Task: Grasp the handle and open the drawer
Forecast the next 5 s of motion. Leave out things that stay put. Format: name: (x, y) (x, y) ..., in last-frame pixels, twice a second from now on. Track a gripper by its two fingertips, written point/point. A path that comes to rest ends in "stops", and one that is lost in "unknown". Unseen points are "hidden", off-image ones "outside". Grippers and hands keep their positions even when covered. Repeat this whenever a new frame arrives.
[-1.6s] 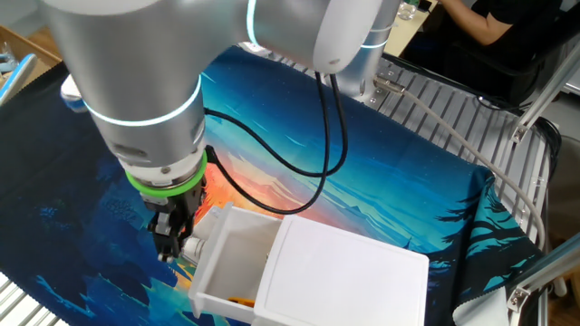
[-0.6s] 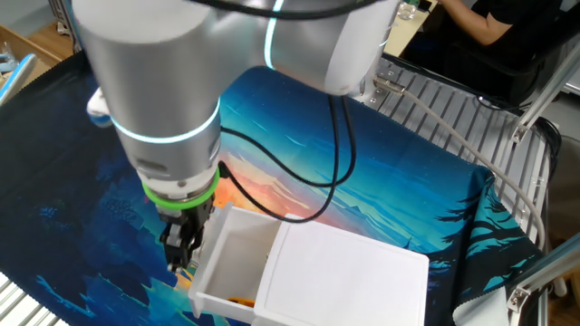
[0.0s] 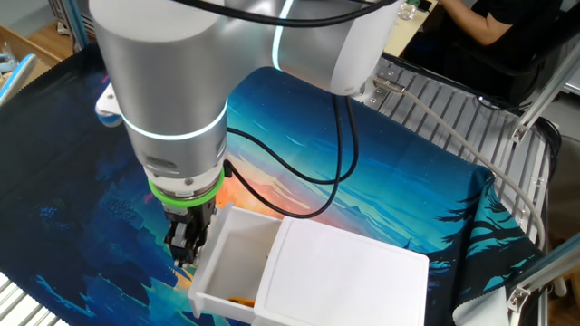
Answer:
black two-finger gripper: (183, 265)/(202, 231) (185, 264)/(201, 235) (187, 263)/(201, 239) (189, 261)/(200, 241) (189, 258)/(198, 242) (189, 258)/(198, 242) stops

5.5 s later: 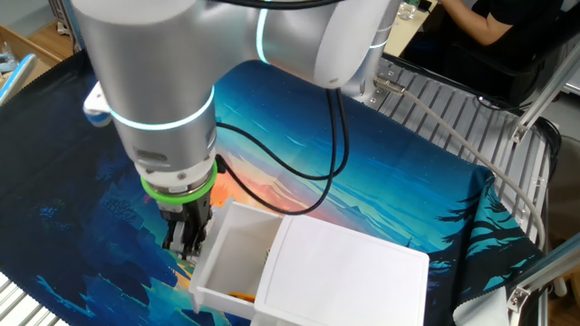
black two-finger gripper: (188, 259)/(197, 243) (189, 261)/(198, 244) (186, 264)/(199, 241) (180, 271)/(201, 234) (175, 278)/(200, 232) (172, 281)/(197, 234) (173, 278)/(198, 233) (175, 276)/(198, 235) (172, 273)/(194, 234) (170, 273)/(193, 234) (176, 270)/(197, 235)

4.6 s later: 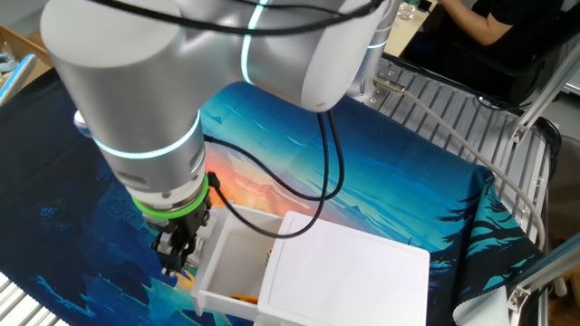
white plastic drawer: (251, 267) (251, 267) (251, 267) (251, 267) (251, 267) (251, 264) (247, 264) (243, 264) (239, 263) (236, 262) (234, 262)
black two-finger gripper: (170, 273)/(193, 235) (178, 269)/(198, 235) (182, 266)/(198, 238) (184, 264)/(197, 242) (186, 262)/(197, 243) (186, 259)/(196, 242) (182, 258)/(192, 241) (177, 258)/(187, 241) (173, 257)/(183, 240) (169, 256)/(179, 238) (165, 255)/(177, 236)

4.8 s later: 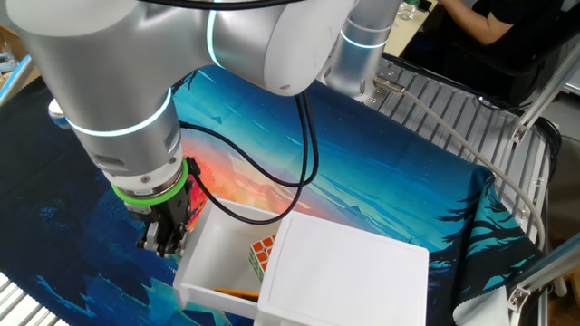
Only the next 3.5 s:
black two-finger gripper: (167, 254)/(177, 237) (164, 257)/(177, 234) (160, 259)/(178, 232) (156, 263)/(178, 226) (156, 262)/(178, 216) (169, 247)/(184, 203) (183, 229)/(192, 187) (191, 223)/(197, 181)

